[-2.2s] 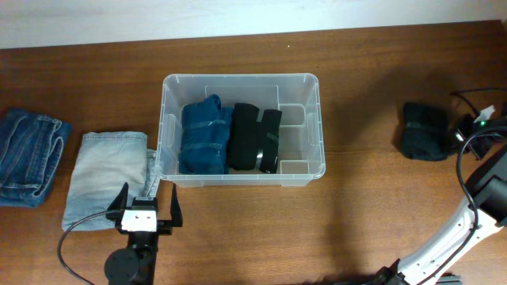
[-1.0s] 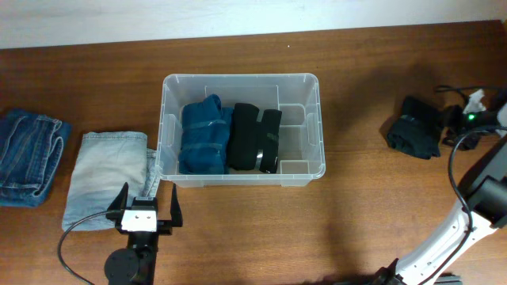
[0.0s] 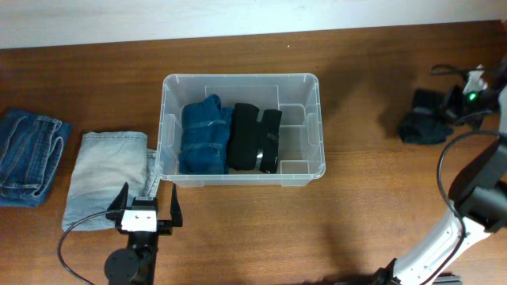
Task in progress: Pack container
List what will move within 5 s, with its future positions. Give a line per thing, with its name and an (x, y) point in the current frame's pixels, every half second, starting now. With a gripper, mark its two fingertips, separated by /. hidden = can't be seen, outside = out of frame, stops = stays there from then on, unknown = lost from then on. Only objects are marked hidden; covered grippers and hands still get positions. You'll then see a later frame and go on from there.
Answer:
black rolled garment: (426, 116) (365, 80) (294, 103) (290, 125) (286, 128) (281, 127) (280, 127) (285, 131) stops
robot's right gripper: (433, 111)/(433, 111) (368, 81)/(369, 81) (298, 102)/(298, 102) (291, 122)/(292, 122) (293, 128)/(294, 128) (284, 125)/(285, 125) (281, 127)/(281, 127) (288, 129)/(295, 129) (281, 127)/(309, 122) (288, 114)/(289, 114) (290, 140)/(290, 140)

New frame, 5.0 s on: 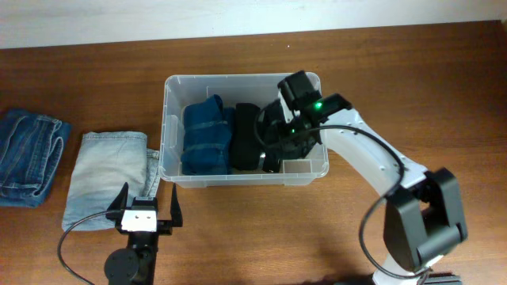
robot's left gripper: (129, 184)/(173, 185) (129, 184)/(173, 185) (129, 184)/(173, 185) (129, 184)/(173, 185) (129, 184)/(173, 185) (129, 184)/(173, 185) (129, 184)/(173, 185) (121, 191)/(165, 187) (88, 166)/(140, 156) (84, 165)/(137, 154) (89, 166)/(138, 156)
robot's right gripper: (290, 140)/(290, 140) (290, 150)/(292, 149) (284, 128)/(288, 127) (275, 135)/(279, 134) (269, 117)/(296, 110) (374, 92)/(414, 102) (414, 99)/(454, 117) stops

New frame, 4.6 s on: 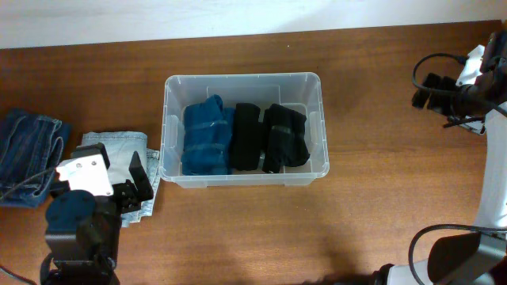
folded light blue jeans: (111, 180) (111, 180) (111, 180) (111, 180) (111, 180) (114, 179) (119, 178) (124, 177) stops
robot's left gripper: (83, 165)/(136, 155) (88, 167)/(136, 157) (75, 167)/(119, 153) (48, 186)/(91, 171) (59, 199)/(99, 186) (64, 213)/(101, 197) (84, 212)/(115, 192) (79, 201)/(108, 177) (71, 190)/(103, 172) (75, 192)/(107, 179) (84, 194)/(107, 183)

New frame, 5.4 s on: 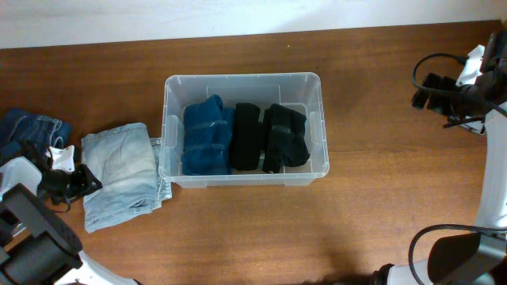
folded light blue jeans: (124, 177) (124, 176) (130, 172) (128, 162) (112, 129) (95, 95) (202, 49) (285, 58) (307, 69) (314, 74) (320, 78)
robot's left gripper: (93, 190)/(102, 186) (93, 188)/(110, 179) (104, 180)/(105, 180) (100, 161)/(101, 160) (79, 135)/(80, 134) (80, 81)/(82, 80) (190, 32)/(192, 32) (285, 47)/(288, 47) (301, 59)/(303, 58) (315, 67)/(317, 66) (314, 87)/(316, 86)

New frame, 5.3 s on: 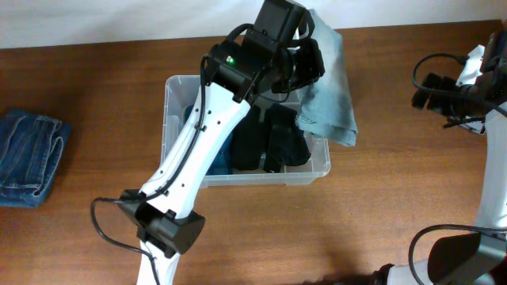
folded light blue jeans: (324, 81) (327, 77) (322, 94) (318, 105) (311, 111) (291, 123) (273, 131) (269, 132) (266, 131) stops
robot's left gripper: (321, 70)/(323, 69) (323, 69)/(325, 67) (322, 82)/(325, 81) (317, 90)/(319, 90) (299, 100)/(301, 99) (260, 115)/(263, 115) (235, 128)/(250, 127) (230, 104)/(263, 107) (262, 129)/(262, 129) (257, 154)/(257, 154) (273, 127)/(273, 127)

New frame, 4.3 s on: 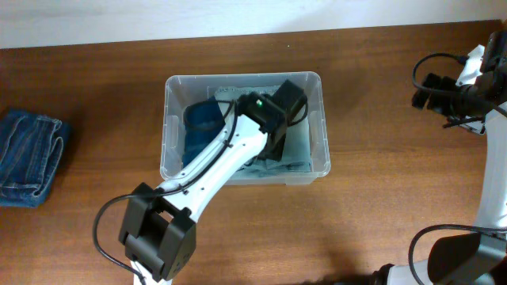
robot's left gripper: (256, 152)/(256, 152) (255, 145)/(255, 145) (292, 133)/(292, 133) (297, 152)/(297, 152) (271, 126)/(271, 126) (249, 142)/(249, 142) (244, 160)/(244, 160) (249, 136)/(249, 136) (222, 105)/(222, 105) (229, 111)/(229, 111) (168, 85)/(168, 85)

